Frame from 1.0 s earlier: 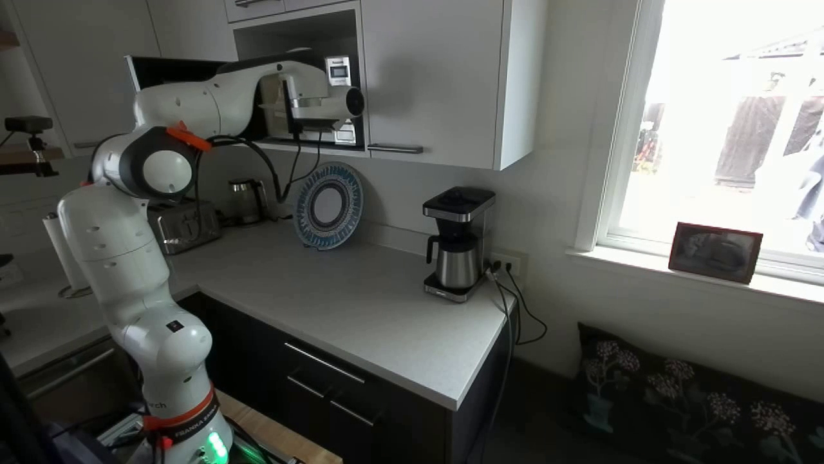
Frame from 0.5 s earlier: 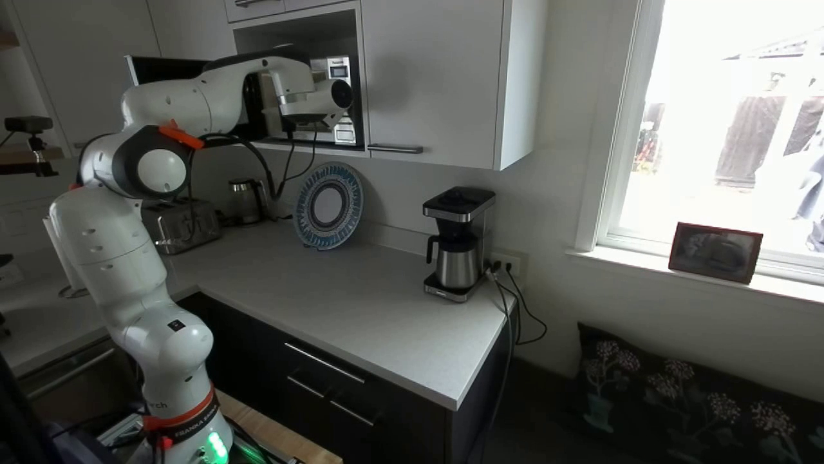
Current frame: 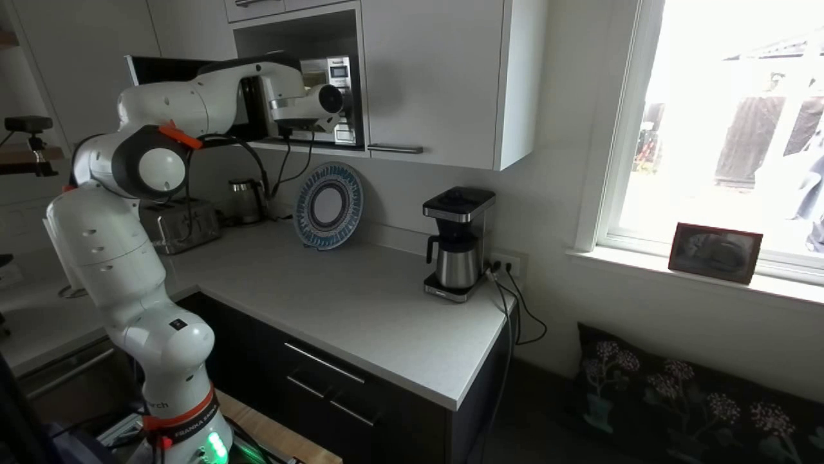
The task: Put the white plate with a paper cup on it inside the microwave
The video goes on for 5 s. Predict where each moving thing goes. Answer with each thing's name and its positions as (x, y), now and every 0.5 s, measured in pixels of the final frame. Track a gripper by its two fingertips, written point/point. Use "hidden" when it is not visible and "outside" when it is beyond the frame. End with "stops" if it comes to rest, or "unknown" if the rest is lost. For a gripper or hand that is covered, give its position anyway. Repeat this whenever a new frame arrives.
gripper: (296, 114)/(295, 114) (297, 117)/(297, 117) (296, 120)/(296, 120) (299, 124)/(299, 124) (304, 126)/(304, 126) (306, 125)/(306, 124) (307, 125)/(306, 118) (307, 130)/(303, 108) (294, 129)/(286, 104) (283, 128)/(268, 106) (300, 113)/(277, 97)

